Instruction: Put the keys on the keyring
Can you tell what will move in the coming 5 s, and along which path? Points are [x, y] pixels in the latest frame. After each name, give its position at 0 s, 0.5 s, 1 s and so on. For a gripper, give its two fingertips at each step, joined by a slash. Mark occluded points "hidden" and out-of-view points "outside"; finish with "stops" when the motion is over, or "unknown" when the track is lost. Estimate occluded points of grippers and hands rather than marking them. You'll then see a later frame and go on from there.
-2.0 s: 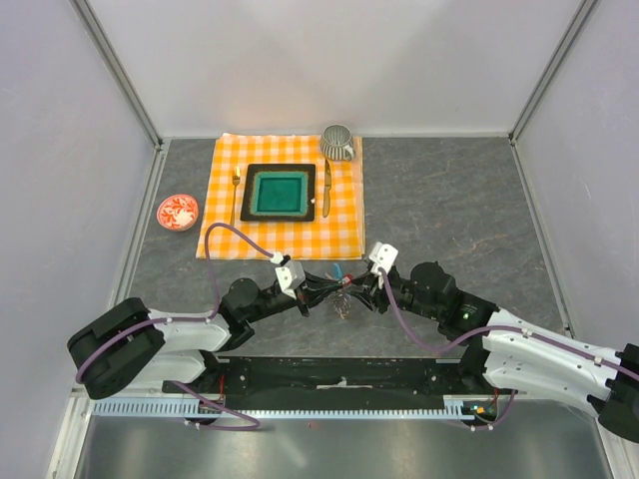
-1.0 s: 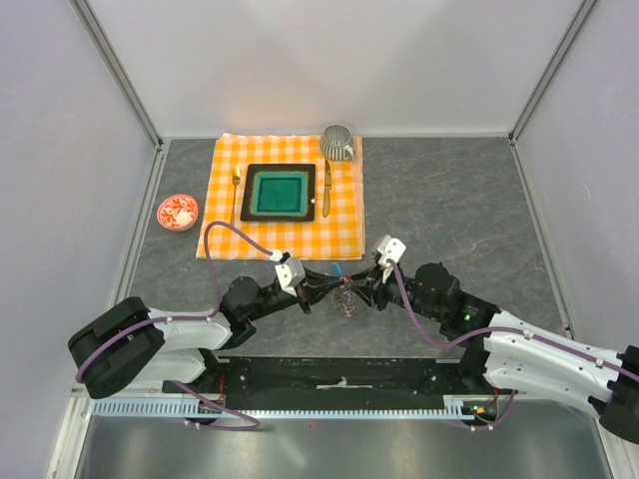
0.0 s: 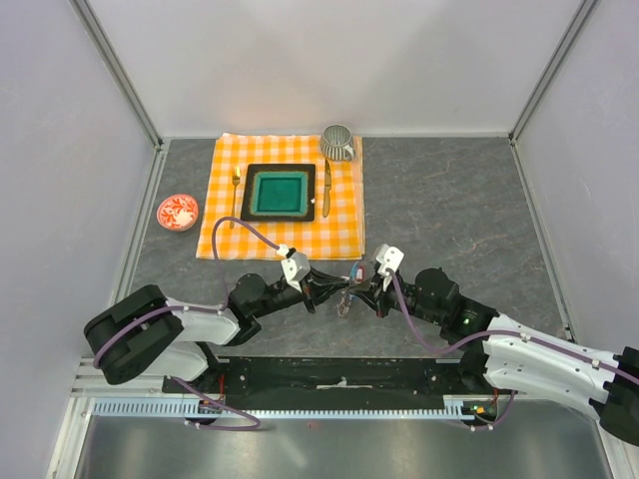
metal keyring holder with blue handle: [348, 290] [346, 290] [345, 313] [344, 302] [342, 306] [344, 306] [344, 306] [343, 308] [342, 305] [351, 290] [361, 281]
key with red tag: [359, 272] [360, 267] [340, 303] [334, 286] [337, 289] [337, 288] [337, 289] [337, 290] [339, 292] [342, 293] hidden
robot's left gripper: [349, 282]/[349, 282] [349, 282]/[349, 282] [350, 294]/[350, 294] [349, 295]/[349, 295] [348, 296]/[348, 296] [348, 295]/[348, 295] [347, 294]/[347, 294] [347, 296]/[347, 296] [346, 294]/[346, 294] [330, 277]/[334, 291] [331, 281]/[336, 299]
robot's right gripper: [349, 289]/[349, 289] [343, 290]/[343, 290] [358, 278]/[362, 272] [353, 293]/[356, 285] [351, 296]/[353, 288] [352, 299]/[355, 288] [351, 300]/[353, 289] [346, 300]/[347, 291] [347, 296]/[347, 296] [359, 271]/[359, 271] [359, 272]/[359, 272]

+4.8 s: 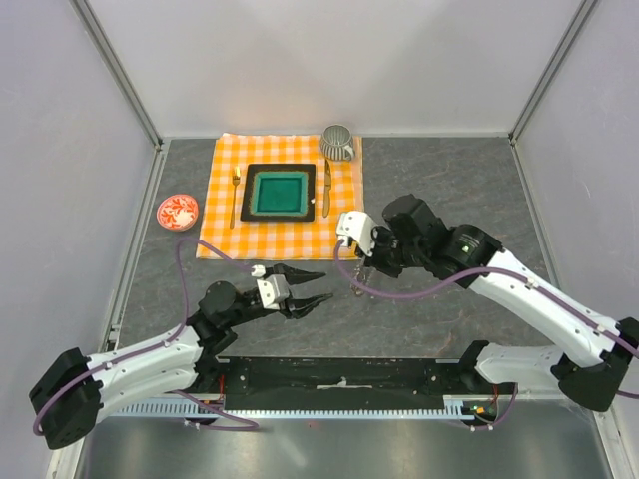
metal keyring holder with blue handle: [361, 271] [360, 297] [358, 311] [356, 310] [355, 307] [350, 307] [350, 307] [353, 309] [349, 306] stops
robot's left gripper: [327, 275]/[333, 293] [321, 291]/[327, 308] [319, 296]/[324, 308] [329, 311]/[331, 321] [334, 312]/[335, 319] [332, 311]/[333, 318] [335, 310]/[336, 317] [339, 316]/[339, 316] [333, 309]/[333, 309] [334, 303]/[334, 303] [334, 304]/[334, 304]
robot's right gripper: [368, 260]/[368, 260] [347, 290]/[347, 290] [339, 312]/[339, 312] [339, 314]/[339, 314] [342, 314]/[342, 314] [339, 313]/[339, 313] [339, 314]/[339, 314] [341, 315]/[341, 315] [345, 306]/[347, 297] [348, 305]/[351, 298] [343, 308]/[345, 300]

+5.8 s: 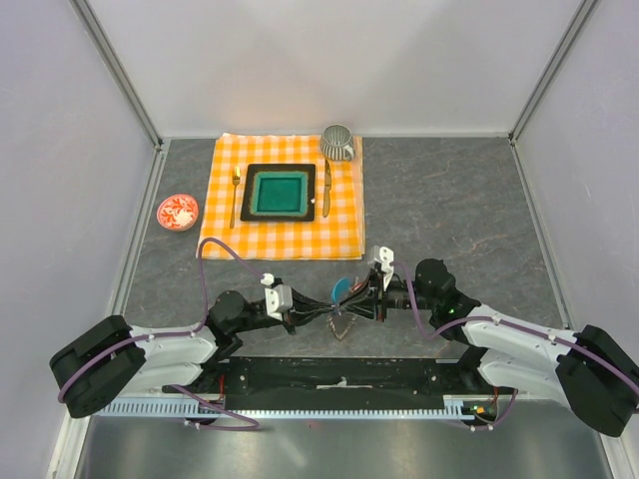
robot's left gripper: [334, 307]/[334, 307] [334, 307]/[334, 307] [338, 311]/[338, 311] [339, 312]/[339, 312] [339, 311]/[339, 311] [338, 308]/[338, 308] [337, 307]/[337, 307] [330, 295]/[332, 312] [326, 296]/[330, 314] [331, 300]/[334, 314] [336, 308]/[336, 313]

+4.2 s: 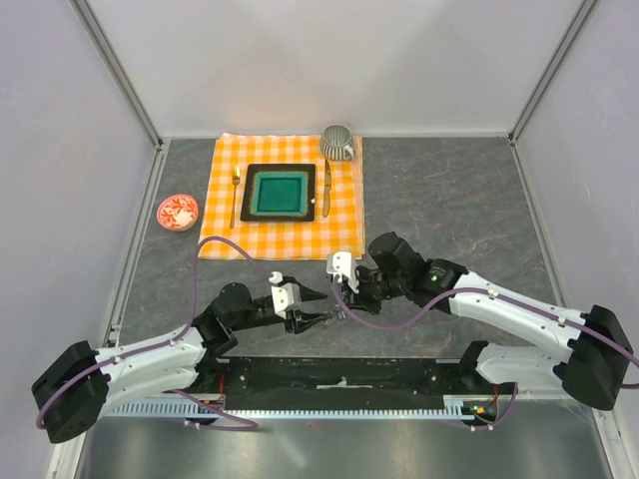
key with red tag: hidden hidden hidden hidden [362, 270] [362, 270] [362, 270] [353, 273] [344, 276] [343, 279] [343, 282]
robot's left gripper: [328, 297]/[332, 314] [334, 303]/[336, 315] [336, 308]/[337, 312] [337, 308]/[338, 313] [340, 312]/[340, 312] [341, 311]/[341, 312] [340, 312]/[340, 312] [337, 307]/[337, 307] [328, 304]/[328, 304] stops
robot's right gripper: [342, 305]/[342, 305] [343, 306]/[343, 306] [342, 305]/[342, 305] [340, 307]/[340, 307] [341, 310]/[341, 310] [343, 309]/[343, 309] [342, 309]/[342, 309] [340, 305]/[340, 303] [341, 297]/[342, 292] [335, 307]/[335, 301] [335, 303]/[335, 303]

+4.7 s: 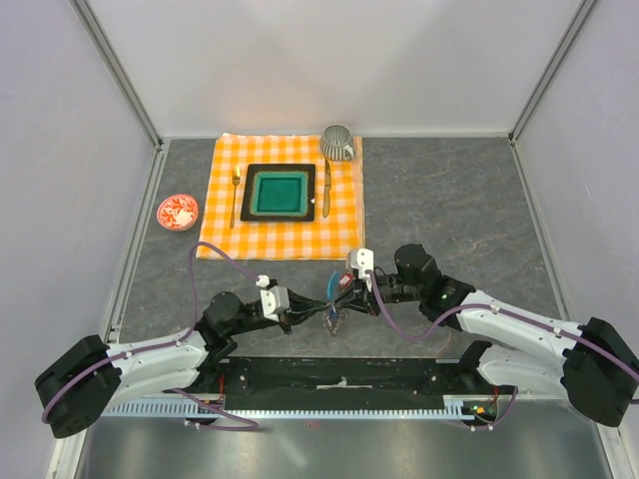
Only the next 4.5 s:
key with red tag: [344, 280] [342, 284] [339, 288] [328, 283] [316, 277] [304, 272] hidden [307, 288] stops
key with blue tag: [332, 310] [333, 313] [334, 316] hidden hidden hidden [367, 304] stops
robot's left gripper: [329, 304]/[329, 304] [330, 309]/[330, 309] [335, 315]/[335, 315] [329, 302]/[329, 302] [322, 289]/[322, 289] [357, 293]/[357, 293] [350, 281]/[361, 292] [263, 237]/[292, 236] [176, 247]/[206, 241] [177, 253]/[208, 246]
robot's right gripper: [335, 303]/[335, 302] [333, 307]/[333, 307] [332, 310]/[332, 310] [341, 288]/[345, 278] [388, 250]/[422, 237] [411, 246]/[447, 241] [429, 246]/[467, 246] [493, 243]/[528, 256] [502, 250]/[538, 263] [502, 251]/[537, 264]

